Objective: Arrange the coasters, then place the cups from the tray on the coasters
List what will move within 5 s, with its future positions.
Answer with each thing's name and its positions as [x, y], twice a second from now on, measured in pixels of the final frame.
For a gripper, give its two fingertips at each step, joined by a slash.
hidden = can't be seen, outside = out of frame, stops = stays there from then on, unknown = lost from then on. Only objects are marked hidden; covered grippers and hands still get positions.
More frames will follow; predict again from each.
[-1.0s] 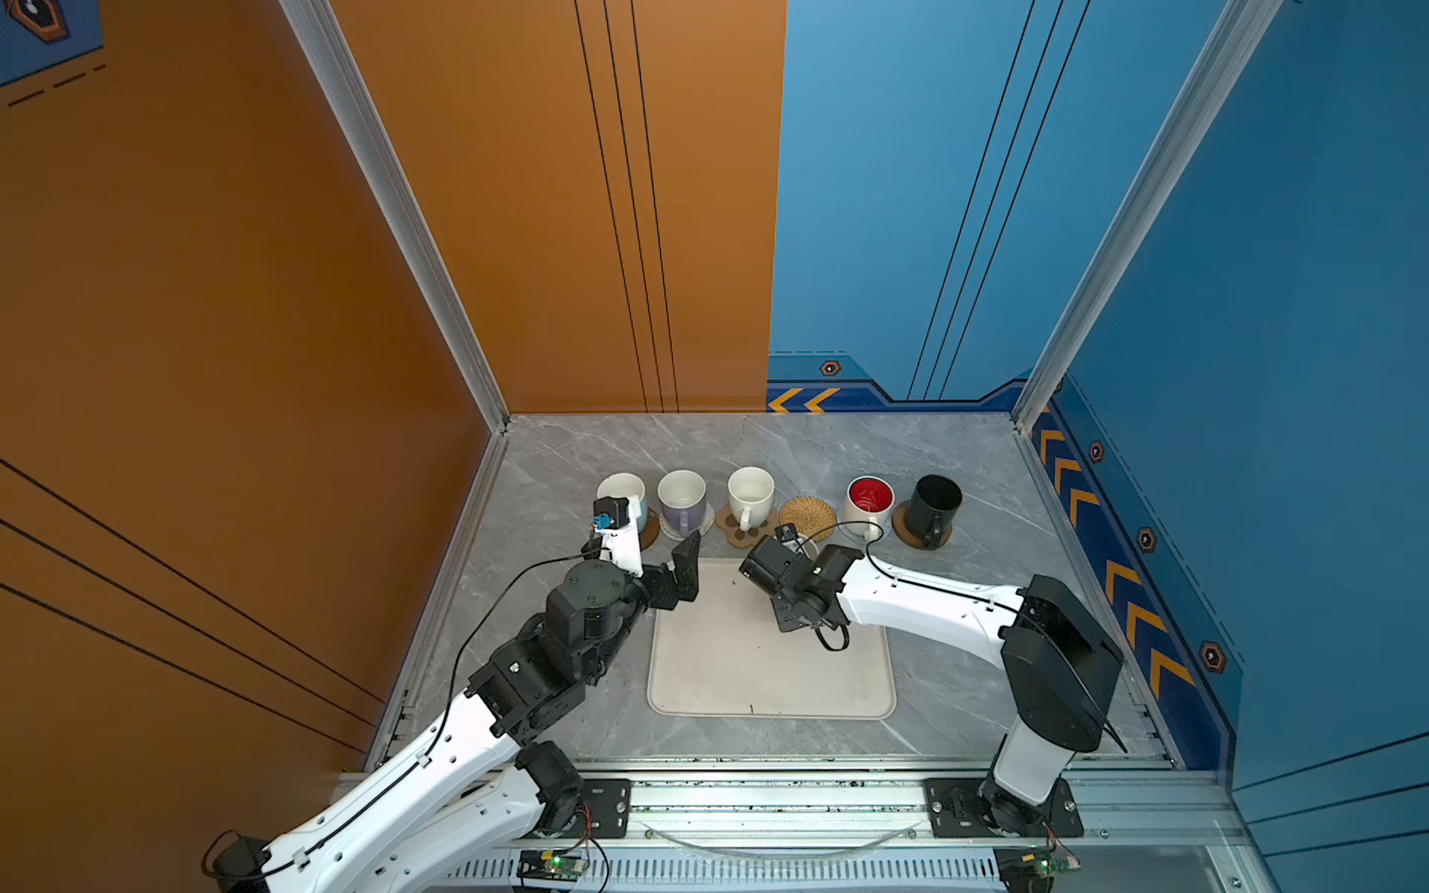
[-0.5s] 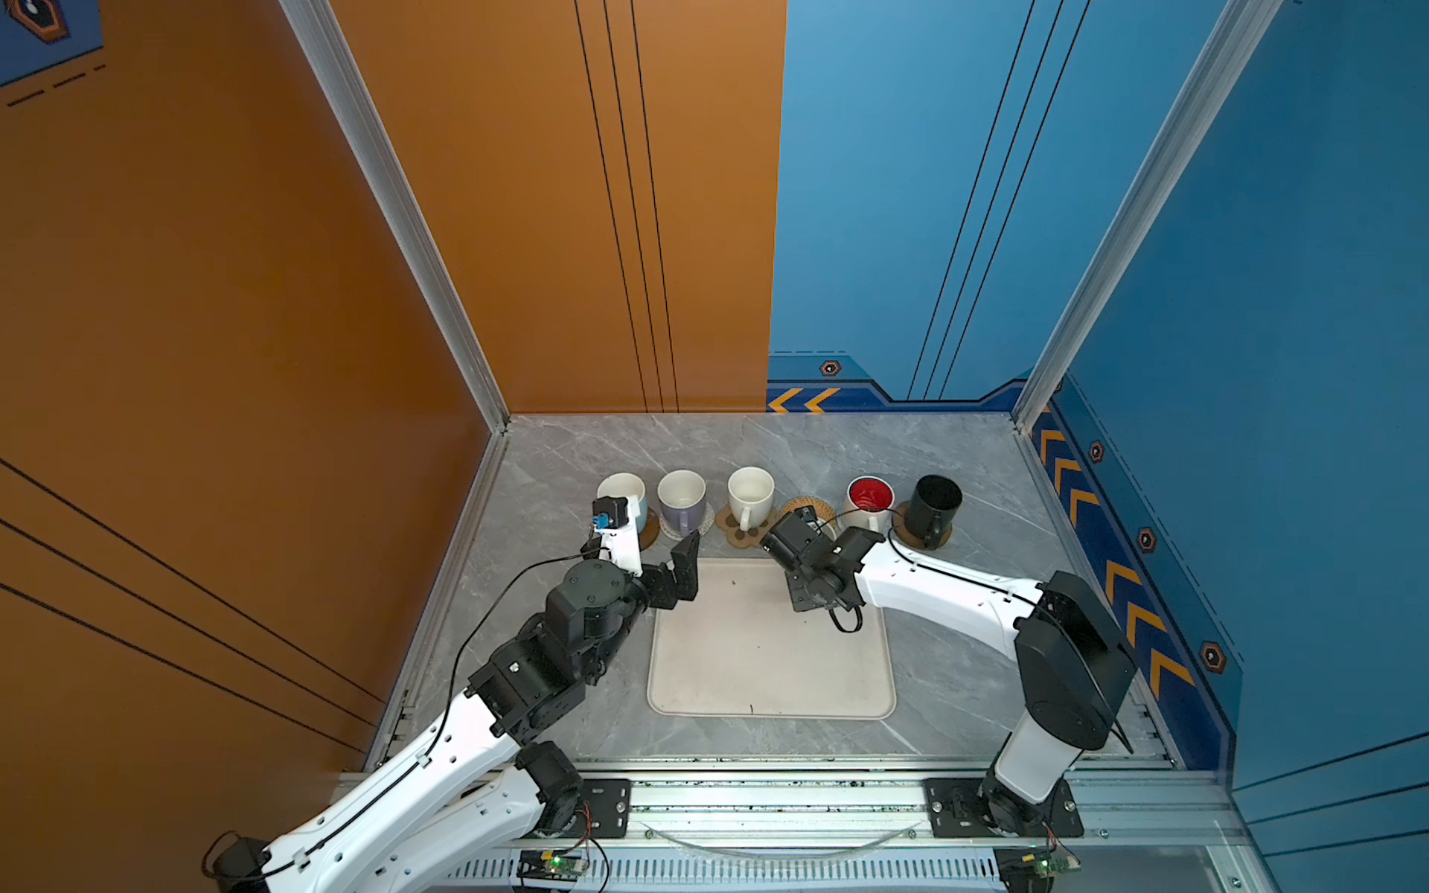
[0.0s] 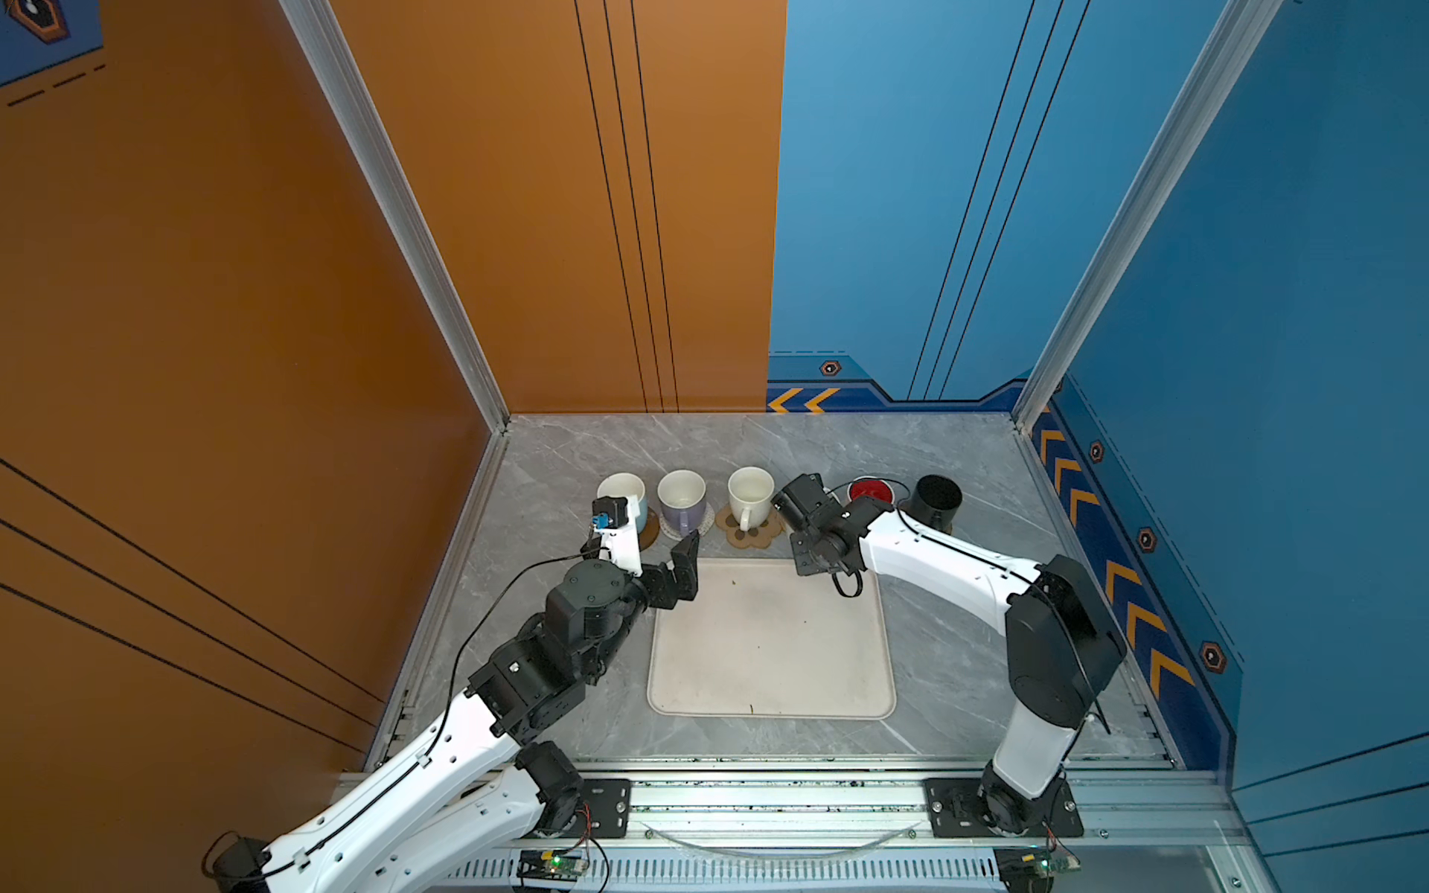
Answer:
robot's right gripper: [818, 553]/[825, 551] [820, 539]/[827, 538] [818, 535]/[824, 534] [815, 535]/[821, 534] [813, 531]/[820, 530] [813, 530]/[819, 530] [813, 530]/[819, 529] [813, 530]/[822, 529] [806, 529]/[827, 526] [805, 533]/[834, 529] [818, 534]/[852, 531]

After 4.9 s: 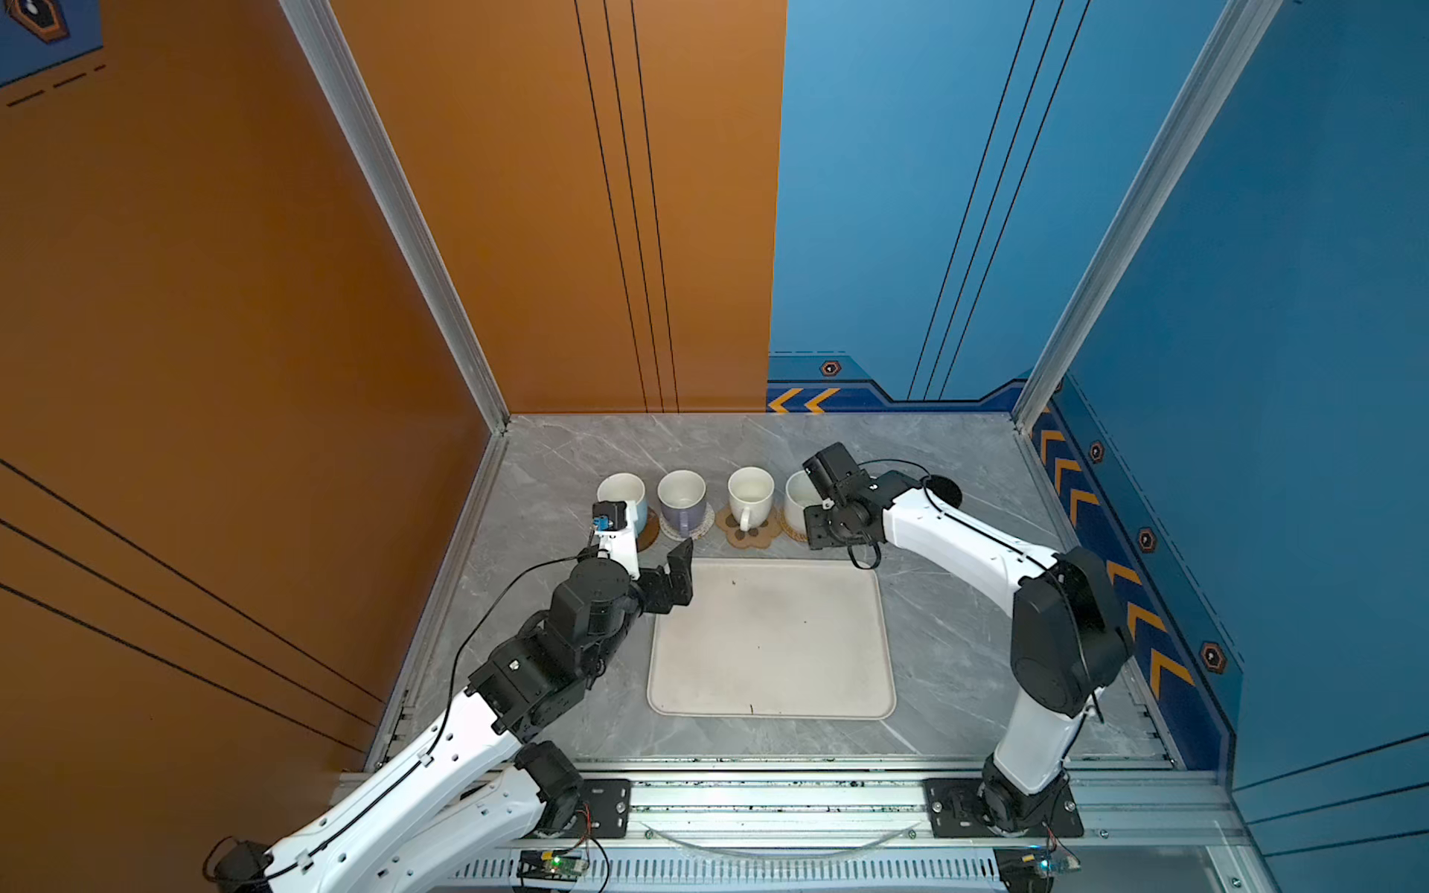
robot's left gripper: [630, 539]/[690, 542] [624, 547]/[685, 549] [583, 563]/[647, 559] [544, 571]/[604, 558] [523, 562]/[581, 543] [529, 568]/[586, 554] [526, 561]/[583, 547] [529, 552]/[586, 539] [536, 555]/[592, 544] [544, 550]/[598, 541] [551, 541]/[604, 534]
robot's right gripper: [813, 533]/[844, 529] [844, 552]/[887, 549] [906, 555]/[967, 560] [951, 559]/[1013, 575] [949, 553]/[1007, 567] [934, 553]/[989, 564] [929, 535]/[983, 542] [924, 536]/[977, 541] stops

